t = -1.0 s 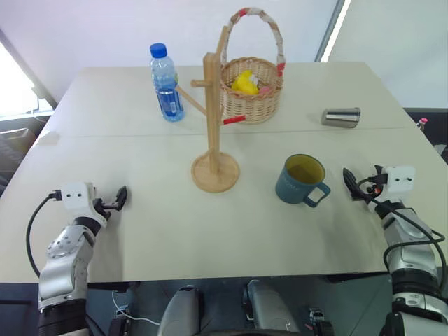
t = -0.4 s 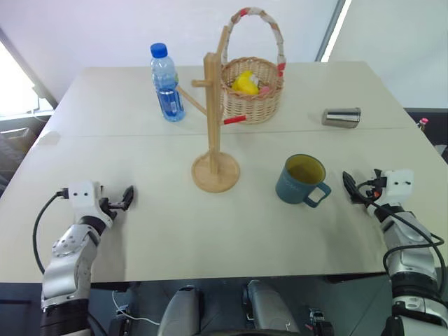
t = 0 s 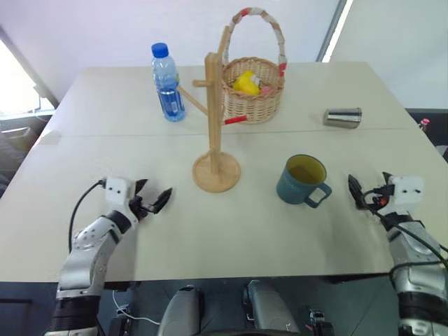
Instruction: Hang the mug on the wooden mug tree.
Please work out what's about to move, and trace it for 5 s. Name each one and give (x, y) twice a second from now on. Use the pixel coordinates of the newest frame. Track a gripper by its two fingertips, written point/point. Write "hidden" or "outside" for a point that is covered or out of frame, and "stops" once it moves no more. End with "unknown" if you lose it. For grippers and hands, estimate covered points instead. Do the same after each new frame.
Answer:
teal mug with yellow interior: (302, 180) (302, 180) (302, 180) (304, 185) (307, 190) (295, 183) (272, 164) (250, 144) (233, 138) (230, 144) (232, 147)
left gripper: (148, 179)/(172, 188) (192, 190)/(209, 211) (202, 195)/(218, 220) (208, 194)/(224, 221) (214, 193)/(229, 223) (212, 189)/(228, 218) (200, 178)/(218, 205) (188, 167)/(208, 191) (188, 162)/(208, 186) (188, 161)/(209, 186) (170, 161)/(194, 179)
right gripper: (349, 174)/(382, 172) (321, 214)/(349, 204) (305, 202)/(335, 190) (312, 198)/(333, 190) (319, 195)/(331, 189) (308, 181)/(316, 176) (284, 152)/(290, 145) (260, 123)/(264, 114) (240, 114)/(243, 107) (236, 124)/(239, 109) (259, 138)/(270, 118)

